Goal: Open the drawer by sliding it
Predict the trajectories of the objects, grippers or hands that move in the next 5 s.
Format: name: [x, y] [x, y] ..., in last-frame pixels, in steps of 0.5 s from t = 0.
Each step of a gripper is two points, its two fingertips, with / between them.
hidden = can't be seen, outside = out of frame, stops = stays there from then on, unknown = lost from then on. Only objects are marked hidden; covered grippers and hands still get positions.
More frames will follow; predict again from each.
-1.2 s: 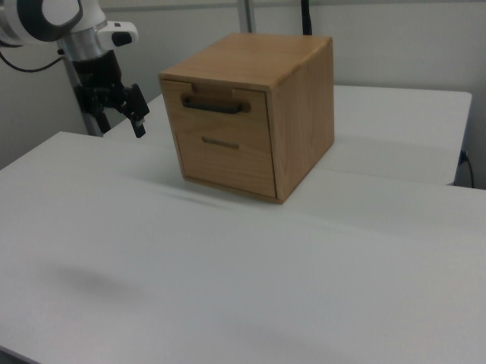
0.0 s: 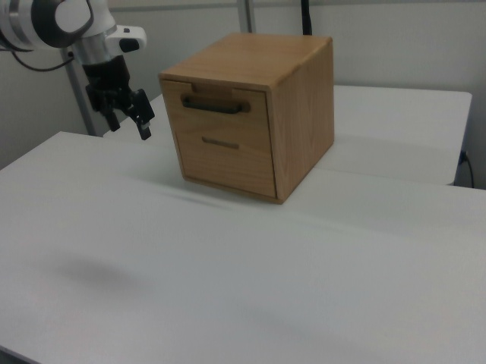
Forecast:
wooden drawer with black handle: [234, 100] [234, 100] [234, 100] [234, 100] [231, 103] [223, 110] [215, 117] [207, 125] [198, 133] [191, 140] [191, 140]
gripper: [147, 138]/[118, 131] [171, 118]/[165, 91] [202, 113]/[204, 95] [210, 115]/[212, 100] [211, 115]/[212, 106] [211, 114]/[212, 107] [192, 127]/[193, 121] [171, 144]/[172, 139] [161, 154]/[162, 149] [154, 157]/[157, 141] [146, 130]/[143, 105]

